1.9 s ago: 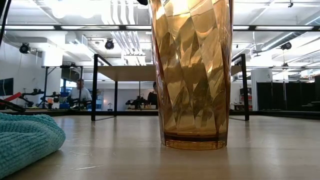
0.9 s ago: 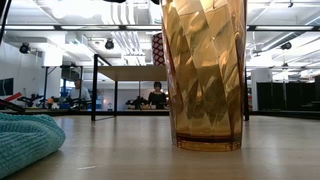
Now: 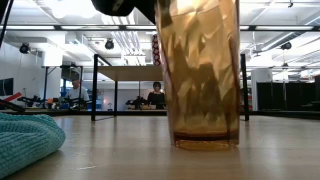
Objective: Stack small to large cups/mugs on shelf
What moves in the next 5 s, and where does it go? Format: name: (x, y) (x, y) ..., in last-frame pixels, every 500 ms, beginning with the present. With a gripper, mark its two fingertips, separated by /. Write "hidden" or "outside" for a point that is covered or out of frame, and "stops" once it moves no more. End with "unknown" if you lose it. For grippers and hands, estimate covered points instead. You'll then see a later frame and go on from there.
amber faceted tumbler: (201, 70) (184, 50) (148, 32) (124, 27) (122, 34) (121, 39) (123, 39) (125, 40) stops
robot's left gripper: (158, 13)/(165, 5) outside outside (117, 10)/(117, 10) (115, 25)/(115, 25) (121, 33)/(121, 33) (125, 36)/(125, 35) (129, 24)/(130, 22) outside outside outside

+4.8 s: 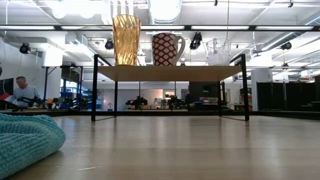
robot's left gripper: outside outside outside outside outside (69, 18)/(64, 13) (72, 27)/(68, 23) stops

